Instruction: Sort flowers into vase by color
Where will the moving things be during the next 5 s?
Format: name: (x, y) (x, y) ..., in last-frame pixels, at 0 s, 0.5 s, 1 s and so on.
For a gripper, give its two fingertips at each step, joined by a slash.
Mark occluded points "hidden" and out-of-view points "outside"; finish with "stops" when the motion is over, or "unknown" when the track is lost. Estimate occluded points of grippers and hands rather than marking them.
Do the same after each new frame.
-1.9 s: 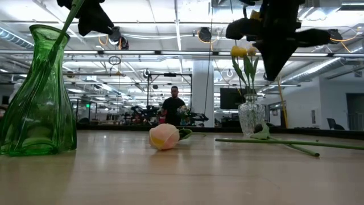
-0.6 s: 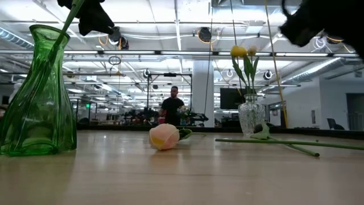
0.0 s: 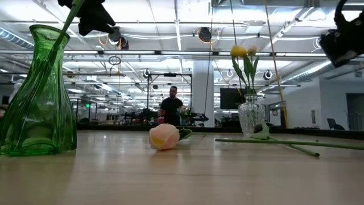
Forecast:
black rose with long green stem: (313, 144) (317, 144) (316, 143) hidden hidden (240, 25) (220, 21) (203, 17) (201, 14) (198, 11) (196, 10)
robot's left gripper: (113, 32)/(114, 25) (113, 32)/(114, 24) (109, 37)/(111, 30) (116, 37)/(118, 29) outside outside outside (152, 10)/(145, 2) (158, 14)/(151, 7) (157, 20)/(150, 14) (153, 17)/(152, 16)
robot's right gripper: outside outside outside outside outside (232, 26)/(232, 26) (209, 21)/(209, 21) (211, 22)/(211, 22) (211, 21)/(211, 21) (203, 17)/(203, 17) (201, 17)/(201, 17)

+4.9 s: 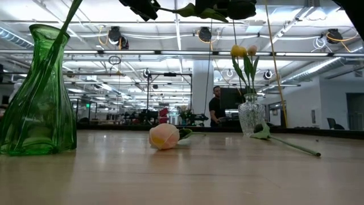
black rose with long green stem: (196, 10) (196, 10) (209, 9) (241, 7) (274, 6) (300, 2) hidden hidden hidden hidden hidden
robot's left gripper: (153, 17)/(152, 16) (151, 14)/(151, 14) (153, 18)/(153, 18) outside outside outside outside outside outside outside outside
robot's right gripper: (201, 17)/(201, 17) (199, 13)/(201, 19) outside/(221, 0) outside outside outside outside outside outside outside outside

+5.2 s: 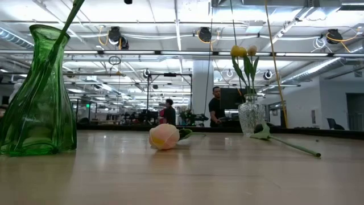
black rose with long green stem: hidden hidden (109, 2) (110, 3) (117, 6) (119, 7) hidden hidden hidden hidden hidden
robot's right gripper: outside outside outside outside outside outside (227, 7)/(232, 14) (258, 54)/(263, 57) (264, 59)/(264, 59) (282, 49)/(282, 49) (286, 50)/(286, 50)

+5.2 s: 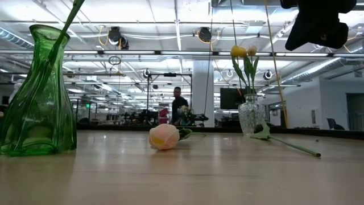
black rose with long green stem: hidden hidden (48, 10) (57, 19) (60, 25) (58, 30) (56, 35) (54, 35) (56, 35) (49, 38) (49, 39)
robot's right gripper: (287, 49)/(287, 49) (289, 48)/(289, 48) (296, 47)/(296, 47) (296, 47)/(296, 47) (295, 48)/(295, 48) (286, 47)/(286, 47) (275, 49)/(275, 49) (269, 47)/(269, 47) (260, 44)/(260, 44) (255, 44)/(255, 44) (248, 34)/(248, 34)

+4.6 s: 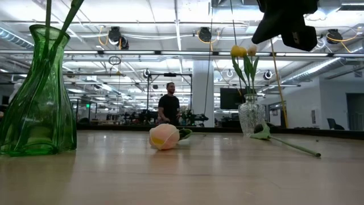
black rose with long green stem: (47, 39) (50, 39) (52, 39) (54, 39) stops
robot's left gripper: outside outside outside outside outside outside outside (55, 35)/(49, 29) (66, 17)/(60, 10) (67, 24)/(60, 18) (86, 32)/(83, 26)
robot's right gripper: (254, 42)/(254, 42) (247, 32)/(247, 32) (246, 29)/(246, 29) (249, 26)/(249, 26) (248, 26)/(248, 26) (247, 28)/(247, 28) (238, 34)/(238, 34) (223, 34)/(223, 34) (200, 46)/(203, 52) (193, 58)/(199, 65) (213, 71)/(214, 76)

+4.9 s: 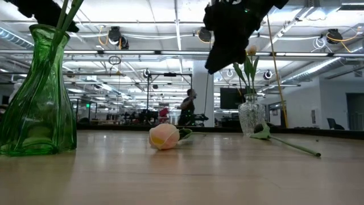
pink tulip: (172, 136) (172, 136) (171, 136) (170, 136) (182, 107) (204, 59) (227, 24) (246, 25) (258, 33) (260, 39) (255, 45)
black rose with pale green leaf: (276, 140) (276, 140) (277, 140) (277, 140) (284, 140) (295, 140) (301, 140) stops
robot's left gripper: (78, 31)/(74, 26) (98, 56)/(98, 50) (100, 59)/(101, 52) (99, 59)/(99, 52) (99, 59)/(100, 53) (100, 59)/(100, 52) (101, 56)/(102, 49) (111, 38)/(110, 32) (113, 41)/(113, 35) stops
robot's right gripper: (206, 68)/(209, 73) (219, 100)/(215, 100) (199, 126)/(183, 119) (197, 152)/(184, 147) (206, 134)/(205, 134) (206, 71)/(206, 70) (229, 22)/(229, 22) (239, 19)/(239, 19) (254, 25)/(254, 25) (259, 26)/(259, 26) (254, 33)/(254, 33)

